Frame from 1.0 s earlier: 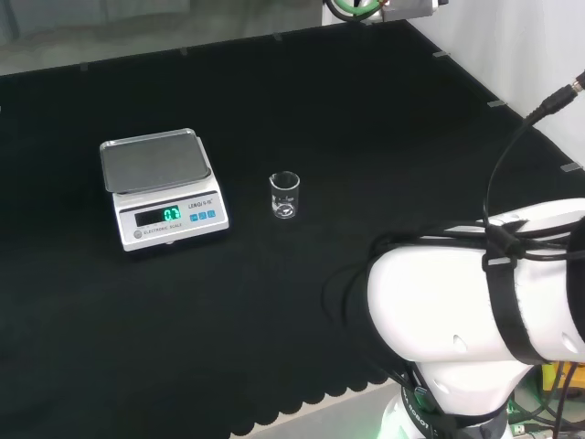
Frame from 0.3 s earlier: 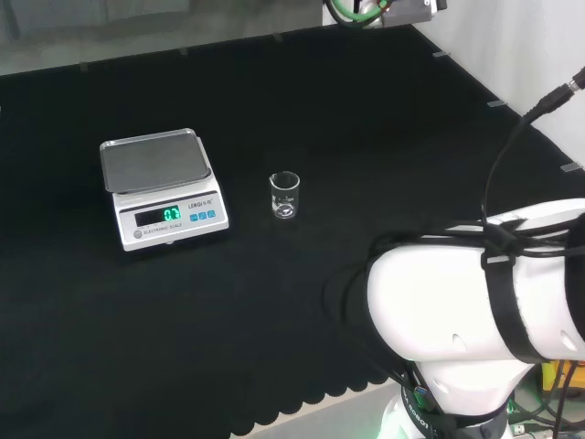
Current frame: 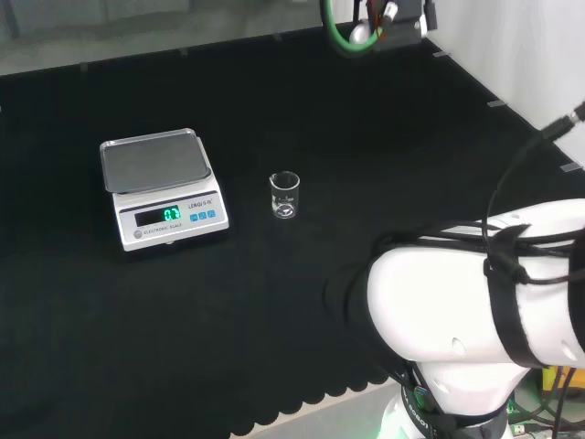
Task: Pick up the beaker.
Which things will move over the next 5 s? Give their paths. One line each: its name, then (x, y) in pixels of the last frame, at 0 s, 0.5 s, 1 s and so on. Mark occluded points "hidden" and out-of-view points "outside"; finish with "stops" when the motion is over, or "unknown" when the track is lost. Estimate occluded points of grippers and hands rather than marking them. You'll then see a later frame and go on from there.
robot's hand: outside outside (286, 39) (282, 86) (281, 107) (276, 126) (273, 141) (278, 155) (277, 175) (278, 183) (279, 183)

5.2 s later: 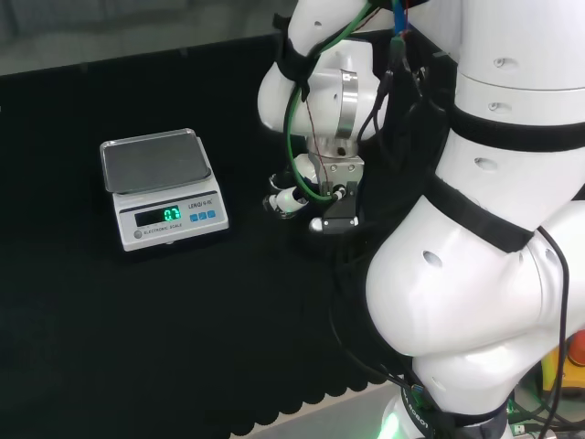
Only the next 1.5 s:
small clear glass beaker: (284, 195) (282, 196) (286, 182) (291, 167)
robot's hand: (285, 192) (280, 197) (291, 205) (300, 183)

